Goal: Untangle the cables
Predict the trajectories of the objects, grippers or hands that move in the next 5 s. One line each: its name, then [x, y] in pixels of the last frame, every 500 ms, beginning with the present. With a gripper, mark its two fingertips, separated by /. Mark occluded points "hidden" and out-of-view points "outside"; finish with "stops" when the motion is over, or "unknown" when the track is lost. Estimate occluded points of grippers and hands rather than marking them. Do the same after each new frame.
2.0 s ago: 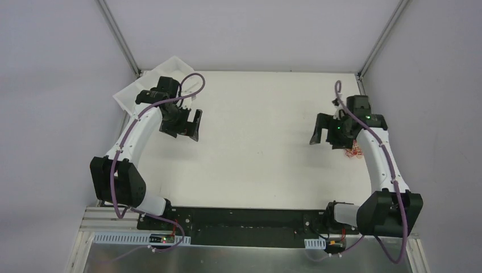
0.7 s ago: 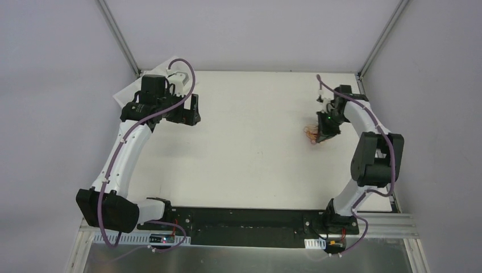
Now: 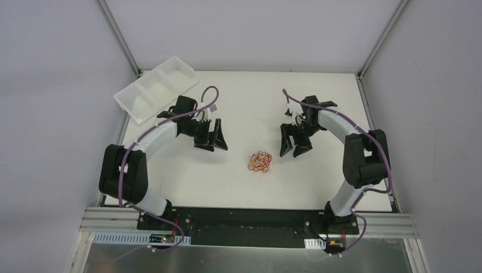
white cable: [259, 161] [259, 161] [255, 161] [233, 132] [225, 128] [223, 135] [220, 142] [220, 143] [220, 143] [220, 143] [226, 143]
yellow cable: [258, 161] [258, 162] [257, 161] [257, 133] [269, 131] [275, 144] [282, 156] [283, 158] [284, 158] [285, 160] [290, 162]
red cable: [261, 161] [261, 162] [259, 161] [256, 133] [266, 132] [272, 144] [278, 156] [278, 156] [279, 157] [280, 159] [284, 161]
orange cable: [261, 161] [261, 162] [261, 161] [272, 135] [285, 133] [289, 146] [294, 159] [293, 161] [294, 161] [297, 163] [299, 164]
robot's left gripper: [215, 149]/[228, 147] [245, 160]/[255, 156] [249, 158]/[250, 158] [204, 132]/[205, 132] [190, 128]/[191, 128] [207, 140]/[207, 140] [188, 125]/[195, 123] [190, 132]/[203, 131] [187, 147]/[202, 146] [193, 135]/[207, 139] [204, 148]/[206, 148]
robot's right gripper: [280, 155]/[293, 156] [263, 155]/[274, 159] [270, 159]/[270, 159] [310, 138]/[310, 138] [330, 132]/[330, 132] [316, 132]/[316, 132] [307, 139]/[316, 142] [292, 141]/[305, 142] [271, 151]/[284, 149] [275, 156]/[286, 154] [279, 157]/[288, 155]

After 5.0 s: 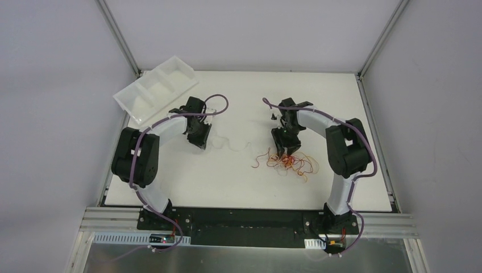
white cable: [226, 143] [205, 140] [181, 123] [207, 150] [211, 157] [212, 157] [213, 158] [214, 161] [214, 158] [210, 146] [201, 115]
yellow cable: [290, 162] [297, 163] [301, 164] stops
red cable: [284, 161] [293, 164] stops
orange cable: [299, 164] [304, 166] [306, 167] stops
robot's left gripper: [203, 147]/[205, 147] [152, 109]/[153, 109] [168, 89]/[169, 89] [180, 116]/[197, 118] [187, 137]/[199, 136] [193, 156]/[205, 157] [198, 148]/[203, 162] [200, 156]/[201, 160] [199, 161]/[200, 163] [187, 102]/[188, 103] [174, 69]/[174, 69]
robot's right gripper: [280, 157]/[288, 155] [293, 160]/[293, 160] [295, 160]/[295, 160] [293, 162]/[299, 160] [266, 147]/[276, 146] [242, 159]/[252, 158] [250, 152]/[260, 153] [252, 154]/[262, 155] [254, 153]/[263, 154] [258, 155]/[268, 156] [258, 155]/[268, 155]

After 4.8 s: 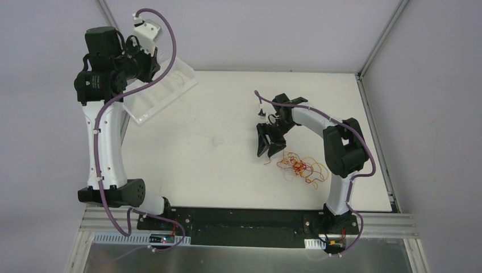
white cable: [202, 122] [199, 103] [206, 105] [202, 101] [202, 116] [203, 124] [203, 124] [205, 125] [210, 129] [216, 131] [219, 121]
robot's left gripper: [161, 66]/[161, 66] [191, 67]/[191, 67] [195, 60]/[195, 60] [194, 62]/[195, 62] [145, 80]/[145, 80] [130, 89]/[131, 89] [120, 93]/[136, 94] [186, 112]/[200, 122] [207, 138]/[216, 152] [208, 125]/[215, 144] [207, 111]/[216, 127]
robot's right gripper: [258, 155]/[268, 156] [252, 141]/[263, 141] [239, 134]/[249, 128] [220, 131]/[232, 127] [240, 134]/[253, 131] [246, 140]/[258, 137] [246, 143]/[258, 141] [254, 139]/[267, 139] [262, 142]/[274, 144] stops

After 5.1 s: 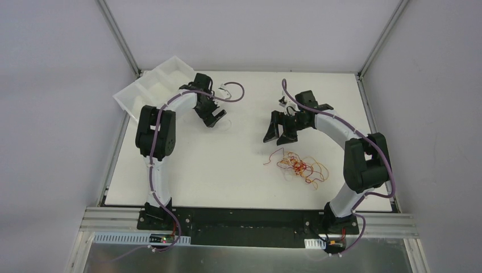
white cable: [220, 119] [220, 121] [181, 107] [144, 102] [141, 102] [140, 102] [139, 103] [139, 102] [139, 101] hidden hidden
robot's left gripper: [204, 112]/[214, 126] [210, 125]/[211, 125] [184, 102]/[185, 102] [143, 97]/[144, 97] [137, 99]/[138, 99] [130, 103]/[130, 103] [127, 98]/[135, 106] [117, 89]/[128, 102] [112, 85]/[123, 104] [109, 77]/[111, 98] [104, 60]/[103, 82]

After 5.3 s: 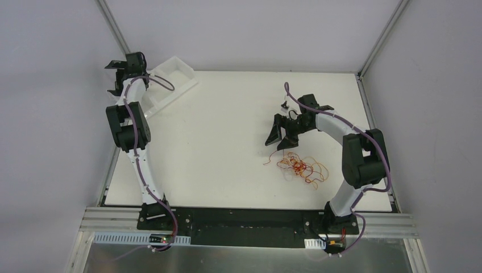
yellow cable: [301, 166] [301, 166] [301, 166] [301, 166] [301, 166] [301, 166] [301, 166] [296, 166] [278, 166] [263, 168] [261, 169]
red cable: [295, 165] [295, 165] [295, 165] [295, 165] [295, 165] [295, 165] [295, 165] [290, 165] [275, 168] [263, 171] [262, 171]
orange cable: [307, 169] [307, 169] [307, 169] [307, 169] [307, 169] [307, 169] [307, 169] [303, 169] [287, 169] [274, 169] [273, 169]
robot's left gripper: [108, 67]/[108, 89] [109, 71]/[111, 93] [108, 63]/[107, 85] [102, 59]/[102, 80] [110, 72]/[118, 93] [118, 82]/[137, 94] [163, 89]/[183, 96] [182, 98]/[198, 98] [186, 104]/[201, 109] [212, 142]/[222, 139] [253, 155]/[259, 154]
robot's right gripper: [266, 144]/[277, 148] [266, 143]/[277, 148] [266, 144]/[277, 148] [267, 144]/[278, 149] [267, 143]/[278, 148] [268, 144]/[279, 149] [276, 146]/[289, 149] [292, 162]/[303, 161] [272, 143]/[272, 143] [282, 161]/[291, 154] [287, 164]/[294, 163]

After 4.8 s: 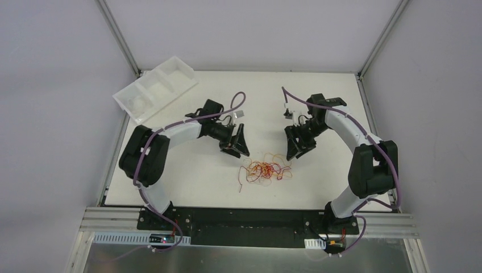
yellow cable: [261, 169] [261, 169] [261, 169] [263, 161] [264, 148] [239, 107] [191, 52] [169, 64] [162, 84] [151, 77] [160, 90]
red cable: [262, 171] [262, 171] [261, 172] [264, 165] [267, 157] [273, 151] [279, 158] [279, 159] [277, 158] stops
orange cable: [273, 169] [273, 169] [273, 169] [275, 164] [277, 159] [285, 155] [290, 159] [290, 163] [288, 163] stops
robot's left gripper: [241, 155]/[249, 153] [257, 150]/[260, 151] [261, 159]/[263, 162] [259, 166]/[259, 166] [253, 129]/[254, 129] [213, 73]/[213, 73] [169, 23]/[169, 23] [166, 54]/[166, 54] [158, 73]/[158, 73] [145, 60]/[146, 60] [167, 82]/[178, 79]
robot's right gripper: [287, 159]/[295, 157] [284, 165]/[291, 165] [281, 167]/[288, 170] [282, 171]/[290, 173] [290, 174]/[290, 174] [304, 171]/[305, 171] [309, 171]/[311, 171] [299, 161]/[299, 161] [296, 159]/[296, 159] [296, 158]/[296, 158] [289, 154]/[289, 154]

